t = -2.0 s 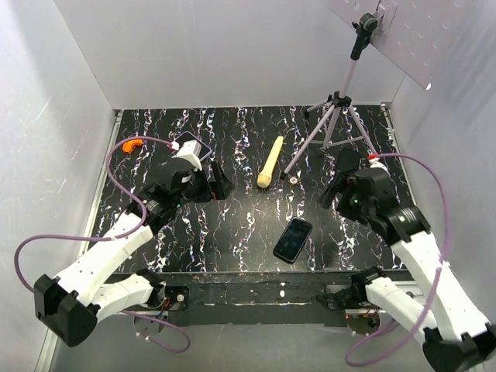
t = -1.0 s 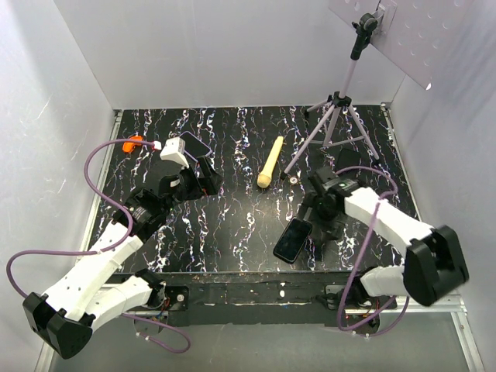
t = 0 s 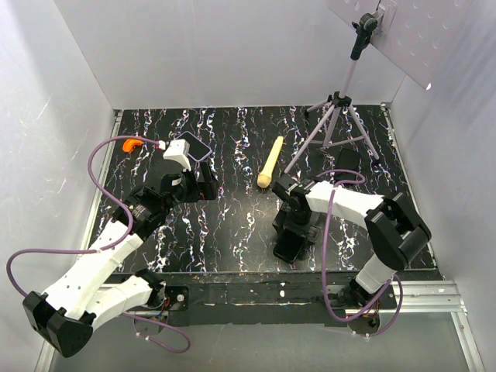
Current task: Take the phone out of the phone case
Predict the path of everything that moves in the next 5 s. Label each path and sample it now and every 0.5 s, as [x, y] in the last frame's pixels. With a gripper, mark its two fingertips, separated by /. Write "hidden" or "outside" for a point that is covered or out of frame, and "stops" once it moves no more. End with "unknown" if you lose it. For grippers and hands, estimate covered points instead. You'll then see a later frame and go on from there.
black smartphone with silver rim: [293, 239] [293, 239] [292, 239] [286, 220] [272, 219] [266, 221] [241, 195] [251, 195] [254, 197] [254, 200] [256, 202]
black phone case: [293, 239] [293, 239] [292, 239] [286, 220] [272, 219] [266, 221] [241, 195] [251, 195] [254, 197] [254, 200] [256, 202]
robot's left gripper: [190, 184]/[218, 183] [191, 184]/[219, 184] [203, 191]/[229, 189] [229, 211]/[248, 202] [252, 217]/[265, 205] [265, 215]/[266, 214] [236, 187]/[238, 187] [250, 187]/[251, 186] [255, 188]/[255, 187] [260, 192]/[259, 191] [260, 192]/[260, 192]
robot's right gripper: [281, 234]/[305, 245] [281, 235]/[304, 247] [283, 236]/[303, 244] [275, 215]/[296, 213] [259, 229]/[275, 220] [255, 226]/[272, 217] [269, 229]/[289, 222] [274, 222]/[278, 220] [273, 222]/[273, 220] [270, 231]/[267, 227] [268, 229]/[266, 224]

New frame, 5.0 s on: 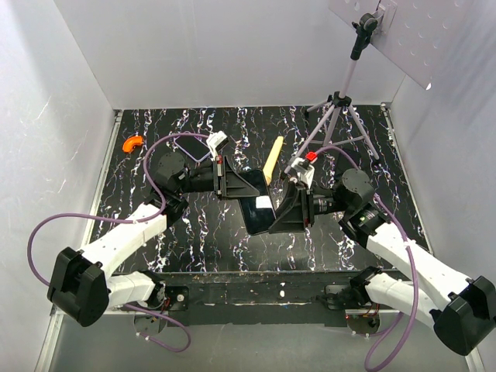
black smartphone with silver rim: [256, 202] [256, 202] [250, 203] [249, 187] [239, 183] [228, 169] [228, 163] [227, 161] [228, 162] [225, 166] [224, 170]
black phone case: [256, 202] [256, 202] [250, 203] [249, 187] [239, 183] [228, 169] [228, 163] [227, 161] [228, 162] [225, 166] [224, 170]
robot's left gripper: [260, 192]/[260, 192] [259, 191]/[259, 191] [260, 194]/[259, 194] [265, 174]/[264, 173] [244, 167]/[243, 166] [230, 154]/[228, 152] [229, 147]/[227, 146] [229, 147]/[227, 146] [232, 148]/[230, 147] [232, 152]/[230, 150] [226, 149]/[223, 148]
robot's right gripper: [268, 229]/[265, 224] [268, 233]/[266, 231] [257, 243]/[255, 240] [249, 217]/[251, 214] [264, 197]/[266, 197] [236, 208]/[241, 201] [227, 192]/[233, 188] [224, 199]/[229, 191] [214, 192]/[220, 186] [219, 195]/[221, 193] [251, 199]/[251, 199]

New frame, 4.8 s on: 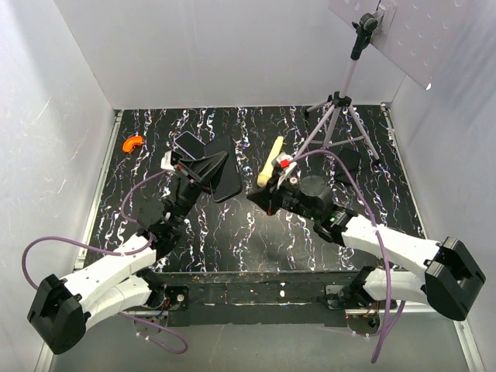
black smartphone with silver rim: [222, 169] [227, 172] [231, 175] [236, 177] [235, 173] [239, 162] [244, 166] [246, 173] [246, 179] stops
black phone case: [222, 169] [227, 172] [231, 175] [236, 177] [235, 173] [239, 162] [244, 166] [246, 173] [246, 179] stops
robot's left gripper: [229, 153]/[226, 151] [234, 155]/[232, 154] [244, 166]/[244, 165] [246, 165]/[245, 164] [247, 162]/[246, 161] [245, 146]/[244, 144] [250, 148]/[248, 146] [255, 166]/[254, 165] stops
robot's right gripper: [247, 195]/[247, 195] [246, 207]/[255, 199] [254, 214]/[256, 205] [245, 214]/[245, 214] [244, 206]/[244, 206] [253, 184]/[253, 184] [253, 189]/[253, 189] [266, 213]/[268, 211] [259, 204]/[260, 204] stops

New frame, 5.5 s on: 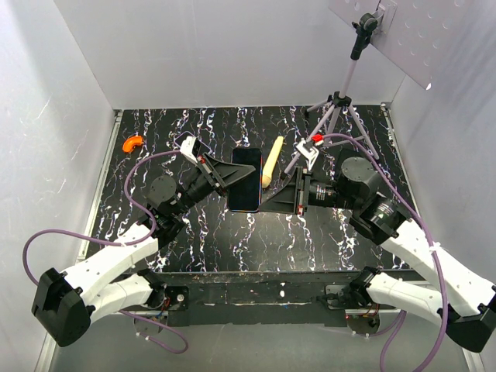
black smartphone with silver rim: [245, 180] [244, 178] [241, 170] [250, 167] [259, 166] [252, 173] [253, 173] [293, 178] [333, 185] [357, 196] [364, 205]
black phone case: [245, 180] [244, 178] [241, 170] [250, 167] [259, 166] [249, 174] [244, 206] [273, 206] [297, 202] [300, 201] [301, 200]
robot's left gripper: [255, 168]/[255, 167] [254, 167]/[253, 166] [251, 169]/[253, 162] [247, 195]/[249, 196] [258, 201]/[258, 203] [246, 201]/[247, 205] [245, 197]/[247, 202] [221, 225]/[240, 220] [270, 226]/[281, 208] [286, 215]/[292, 197] [289, 209]/[290, 208]
robot's right gripper: [257, 206]/[258, 206] [252, 204]/[253, 204] [243, 196]/[243, 196] [254, 194]/[254, 194] [261, 197]/[261, 197] [259, 199]/[259, 199] [258, 200]/[258, 200] [272, 204]/[272, 204] [325, 210]/[325, 210] [351, 223]/[351, 223] [349, 229]/[349, 229]

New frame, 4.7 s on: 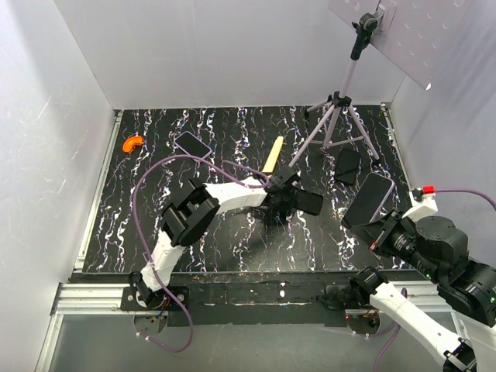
black smartphone with silver rim: [368, 202] [367, 208] [375, 215] [380, 213] [381, 207] stops
black phone case: [301, 200] [268, 201] [199, 202] [147, 201] [144, 200] [141, 199] [137, 198] stops
robot's left gripper: [292, 209]/[295, 203] [265, 223]/[265, 222] [179, 211]/[179, 210] [142, 215]/[142, 215] [140, 211]/[140, 211] [129, 208]/[129, 207] [125, 216]/[128, 191] [183, 197]/[201, 179] [196, 213]/[216, 209] [199, 214]/[219, 210] [200, 214]/[220, 210]
robot's right gripper: [353, 228]/[353, 228] [340, 224]/[341, 224] [355, 219]/[355, 219] [365, 207]/[365, 207] [366, 202]/[366, 202] [367, 200]/[366, 205] [368, 186]/[373, 207] [341, 169]/[360, 181] [335, 173]/[356, 180] [336, 169]/[357, 175] [334, 175]/[355, 182]

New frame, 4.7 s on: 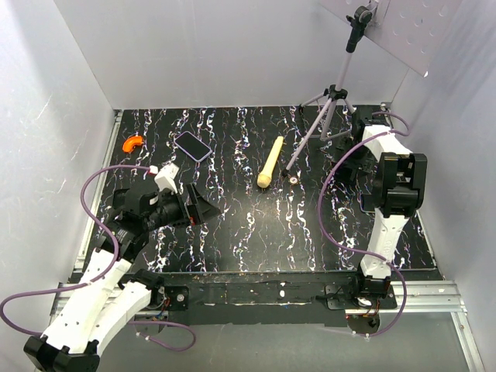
black phone in black case: [347, 166] [345, 168] [336, 176] [332, 180] [328, 184] [315, 196] [293, 203] [272, 207] [257, 208] [252, 217] [258, 225]
robot's left gripper: [200, 214]/[220, 210] [201, 214]/[221, 210] [203, 214]/[222, 209] [203, 214]/[221, 210] [202, 214]/[221, 209] [211, 213]/[228, 211] [244, 220]/[264, 227] [256, 216]/[267, 221] [255, 214]/[257, 216] [245, 226]/[246, 227] [245, 235]/[246, 238]
robot's right gripper: [335, 170]/[356, 177] [335, 176]/[354, 181] [322, 201]/[342, 208] [319, 192]/[340, 199] [321, 192]/[340, 198] [303, 200]/[317, 212] [285, 198]/[292, 214] [263, 204]/[269, 224] [255, 200]/[267, 212] [273, 219]/[288, 213] [268, 231]/[269, 231]

